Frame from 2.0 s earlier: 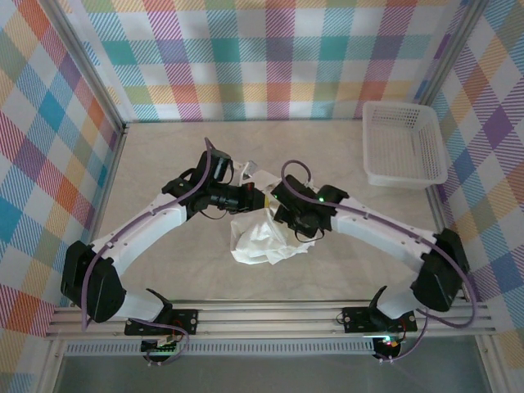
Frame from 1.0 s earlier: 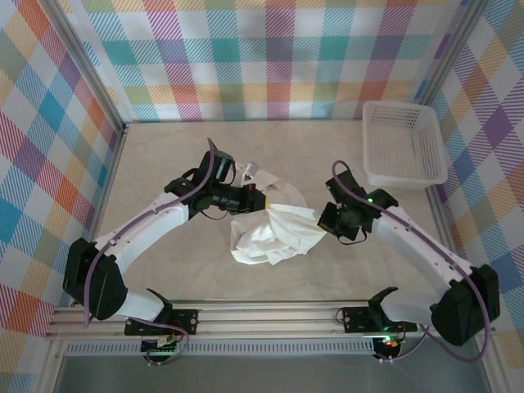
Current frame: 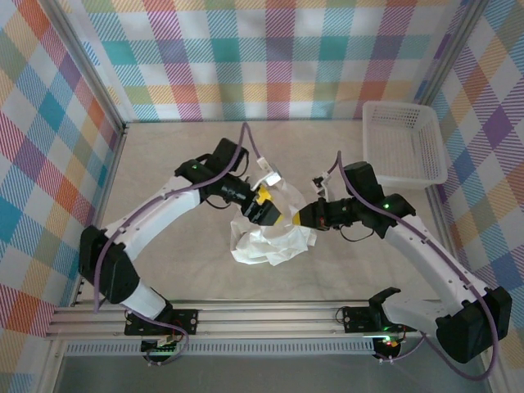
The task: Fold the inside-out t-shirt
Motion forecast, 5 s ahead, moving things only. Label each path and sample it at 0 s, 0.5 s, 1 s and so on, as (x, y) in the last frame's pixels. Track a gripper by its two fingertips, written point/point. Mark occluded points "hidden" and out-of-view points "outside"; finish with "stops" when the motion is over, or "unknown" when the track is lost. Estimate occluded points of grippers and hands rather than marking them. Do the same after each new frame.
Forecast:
white t-shirt: (270, 221) (270, 221) (271, 220) (272, 220) (272, 221) (271, 220) (254, 218) (233, 219) (233, 219) (234, 219) (234, 214)
robot's left gripper: (272, 202)/(282, 219) (281, 212)/(282, 212) (288, 190)/(288, 190) (287, 190)/(287, 190) (281, 190)/(282, 190) (280, 190)/(280, 190) (188, 181)/(188, 181) (190, 193)/(209, 190) (252, 227)/(269, 235) (244, 220)/(244, 220) (194, 198)/(194, 198)
robot's right gripper: (295, 221)/(295, 221) (298, 219)/(298, 220) (309, 230)/(320, 231) (305, 193)/(327, 196) (321, 212)/(337, 214) (322, 242)/(326, 244) (311, 222)/(315, 224) (298, 224)/(312, 230) (302, 218)/(319, 225) (275, 194)/(292, 200) (283, 191)/(283, 191)

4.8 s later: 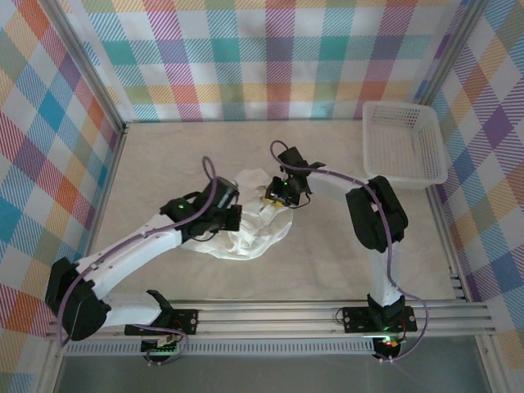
white t-shirt: (235, 219) (232, 206) (246, 214) (248, 219) (246, 219) (257, 222) (262, 223) stops
robot's left gripper: (233, 215)/(234, 215) (172, 199)/(173, 198) (182, 173)/(183, 173) (208, 183)/(208, 183) (197, 176)/(197, 176) (190, 168)/(204, 163) (233, 201)/(244, 204) (243, 200)/(244, 200) (253, 199)/(253, 199) (255, 197)/(256, 197) (242, 199)/(242, 199)
robot's right gripper: (269, 198)/(275, 200) (309, 161)/(309, 161) (346, 202)/(349, 203) (241, 211)/(256, 195) (236, 205)/(237, 203) (254, 189)/(254, 189) (253, 189)/(253, 189) (256, 185)/(256, 185) (271, 188)/(279, 188) (260, 217)/(265, 215) (270, 203)/(270, 203)

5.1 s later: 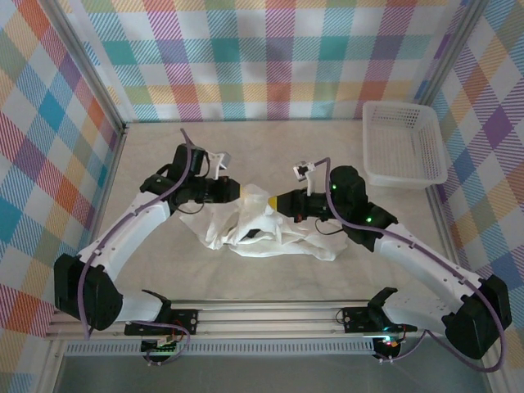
robot's left gripper: (236, 192)/(240, 192) (230, 188)/(245, 197) (263, 187)/(265, 188) (255, 194)/(255, 194) (240, 191)/(244, 192) (215, 192)/(235, 203) (233, 170)/(251, 194) (251, 170)/(255, 176) (247, 169)/(247, 169) (252, 176)/(253, 176) (252, 176)/(252, 176)
robot's right gripper: (270, 201)/(270, 201) (263, 162)/(263, 162) (261, 173)/(261, 173) (281, 193)/(292, 189) (260, 193)/(260, 192) (274, 189)/(274, 189) (274, 193)/(274, 193) (274, 190)/(274, 190) (283, 187)/(290, 185) (250, 198)/(270, 185) (269, 180)/(285, 174)

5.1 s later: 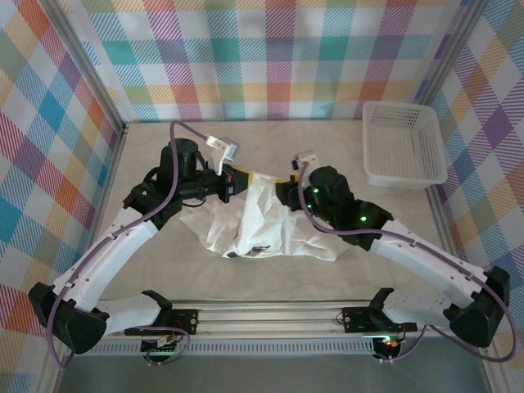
white t-shirt: (265, 221) (263, 223) (263, 223) (264, 222) (264, 222) (266, 224) (268, 231) (268, 231) (264, 226) (256, 220) (254, 219)
robot's left gripper: (252, 176)/(253, 176) (255, 174)/(255, 174) (262, 174)/(262, 174) (262, 170)/(262, 170) (257, 173)/(257, 173) (287, 182)/(288, 183) (268, 185)/(288, 195) (227, 231)/(238, 229) (199, 182)/(199, 182) (176, 178)/(177, 178) (177, 171)/(193, 165)
robot's right gripper: (279, 182)/(291, 177) (282, 205)/(298, 199) (261, 193)/(278, 186) (283, 195)/(292, 193) (286, 221)/(291, 221) (311, 232)/(326, 233) (331, 222)/(349, 229) (330, 231)/(349, 241) (319, 229)/(332, 236) (310, 247)/(323, 255) (299, 245)/(309, 245)

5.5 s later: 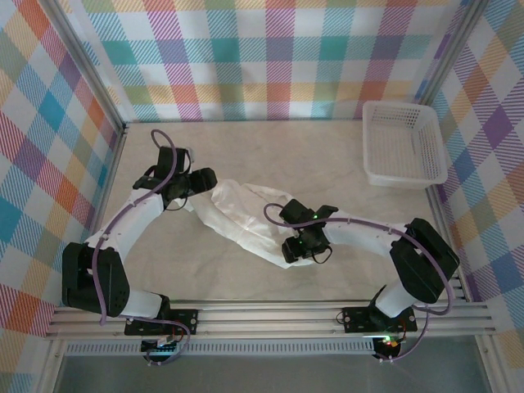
white t-shirt: (251, 219) (251, 219) (251, 219) (251, 219) (251, 219) (251, 219) (251, 219) (251, 219) (254, 218) (258, 214) (262, 214)
robot's left gripper: (195, 185)/(212, 179) (199, 188)/(216, 183) (200, 190)/(218, 184) (201, 190)/(220, 185) (206, 190)/(226, 186) (206, 185)/(226, 181) (206, 186)/(226, 182) (206, 186)/(226, 182) (194, 196)/(215, 190) (201, 235)/(225, 222) (219, 179)/(220, 179)
robot's right gripper: (290, 257)/(306, 251) (290, 255)/(301, 253) (290, 252)/(305, 253) (287, 245)/(301, 249) (291, 246)/(303, 253) (287, 241)/(297, 247) (289, 248)/(292, 251) (287, 256)/(291, 258) (293, 219)/(293, 219) (291, 198)/(291, 198) (291, 190)/(291, 190)

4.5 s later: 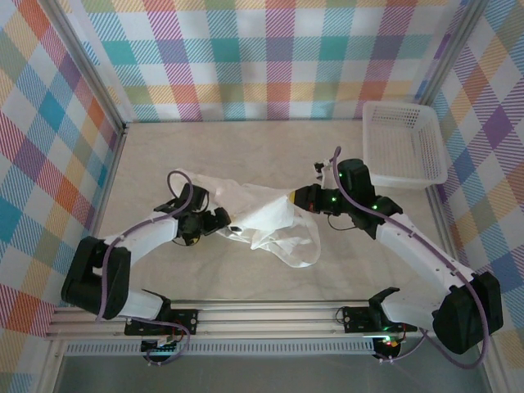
white t-shirt: (258, 214) (262, 214) (264, 206) (266, 199) (265, 187) (259, 166) (253, 145) (263, 136) (288, 142) (294, 153) (291, 168)
robot's left gripper: (200, 235)/(225, 223) (220, 180)/(220, 180) (204, 49)/(205, 49) (246, 119)/(262, 118) (202, 208)/(216, 202) (212, 237)/(220, 235) (212, 200)/(212, 200) (129, 79)/(129, 79) (138, 60)/(138, 60) (111, 56)/(111, 56) (174, 93)/(182, 90)
robot's right gripper: (291, 198)/(291, 198) (291, 191)/(291, 191) (282, 174)/(282, 174) (323, 150)/(323, 151) (319, 175)/(319, 175) (314, 178)/(314, 178) (318, 160)/(318, 160) (405, 73)/(405, 73) (452, 47)/(452, 47) (515, 18)/(515, 19) (335, 55)/(339, 58)

